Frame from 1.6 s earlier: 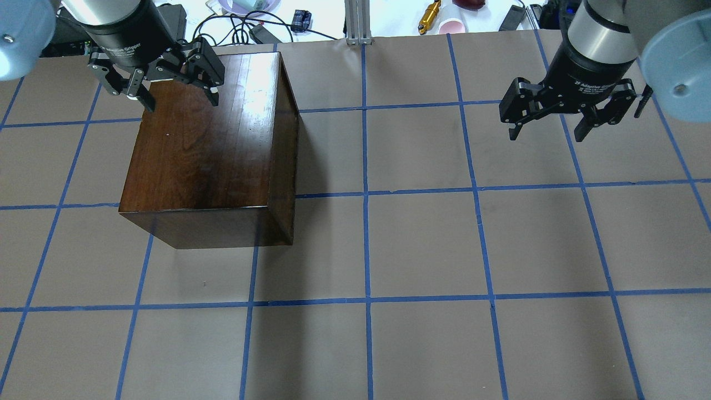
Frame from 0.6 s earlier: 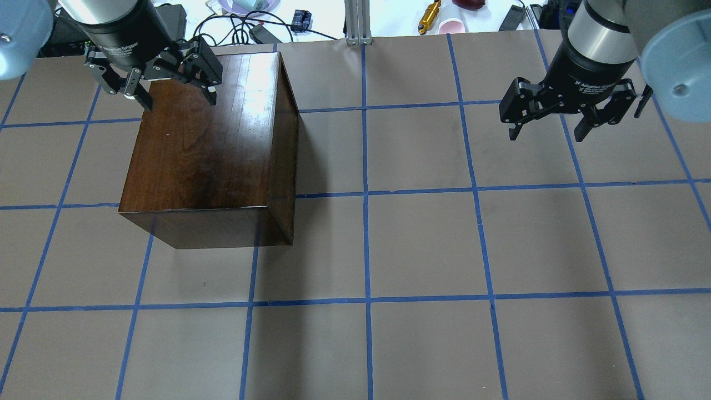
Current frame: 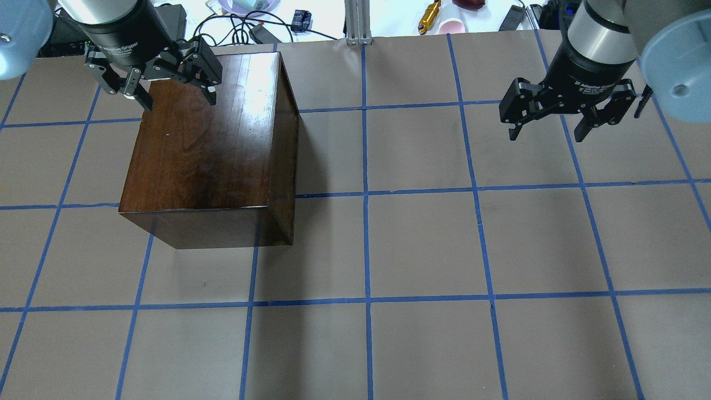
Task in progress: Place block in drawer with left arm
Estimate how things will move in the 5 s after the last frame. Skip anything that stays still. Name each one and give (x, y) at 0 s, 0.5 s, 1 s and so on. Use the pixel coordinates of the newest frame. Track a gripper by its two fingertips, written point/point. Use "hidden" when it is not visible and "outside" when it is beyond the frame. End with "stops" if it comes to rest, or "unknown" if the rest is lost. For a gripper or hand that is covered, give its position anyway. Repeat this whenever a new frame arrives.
robot's left gripper: (155, 106)/(214, 100) (155, 106)/(214, 100) (154, 105)/(213, 99) (145, 98)/(202, 94) (106, 93)/(158, 92) (77, 105)/(122, 105) (72, 115)/(108, 110) (94, 132)/(124, 125) (117, 148)/(144, 138) (122, 153)/(149, 142) (124, 155)/(151, 145)

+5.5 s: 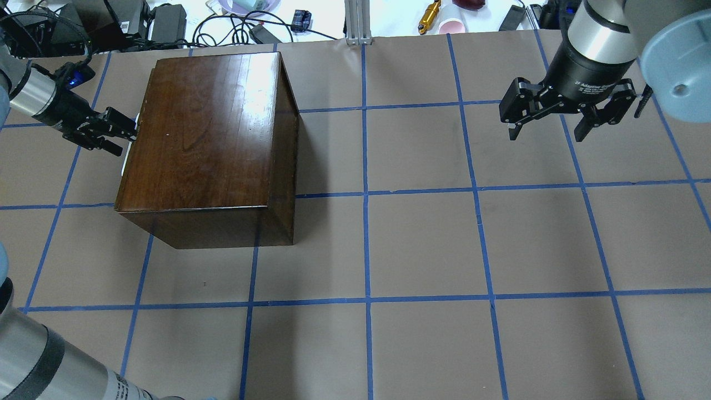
wooden drawer: (173, 149) (162, 149) (149, 150) (143, 150) (136, 151) (132, 151) (129, 151) stops
robot's left gripper: (124, 153)/(146, 145) (113, 154)/(136, 146) (96, 156)/(120, 148) (87, 157)/(112, 150) (81, 157)/(107, 151) (71, 155)/(98, 150) (69, 154)/(97, 149) (63, 157)/(90, 151) (59, 157)/(91, 149) (49, 151)/(82, 143) (6, 137)/(45, 132)

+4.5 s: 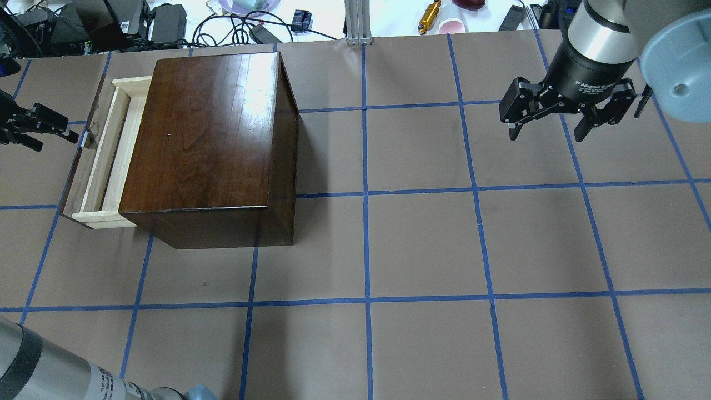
robot's left gripper: (47, 149)/(80, 142) (3, 137)/(41, 133) outside/(13, 144) outside outside outside outside outside outside outside outside

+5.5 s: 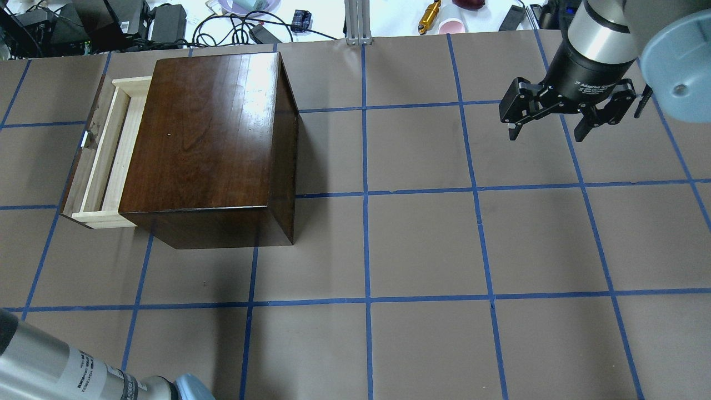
yellow block: hidden hidden (32, 121) (79, 123) (114, 127) (122, 138) (127, 142) stops
robot's left gripper: outside outside (9, 109)/(36, 109) (69, 107)/(95, 105) (103, 120)/(127, 118) (111, 131)/(135, 128) (109, 133)/(138, 129) (93, 128)/(133, 123) (72, 111)/(117, 106) (41, 103)/(94, 97) (42, 107)/(99, 102)

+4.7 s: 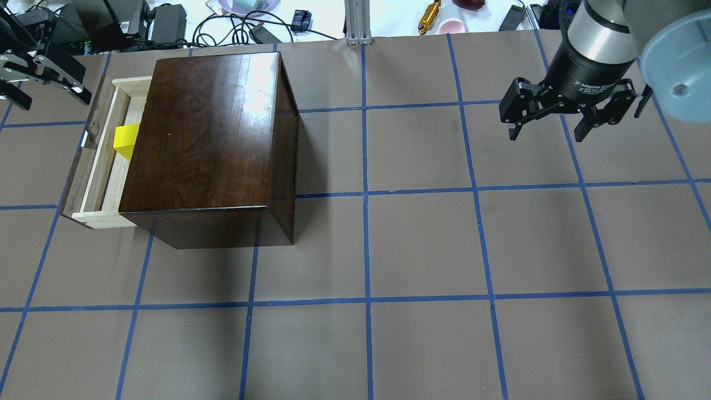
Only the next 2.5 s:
robot's left gripper: (34, 104)/(89, 99) (62, 108)/(119, 101) (115, 111)/(173, 106) (134, 107)/(191, 103) stops

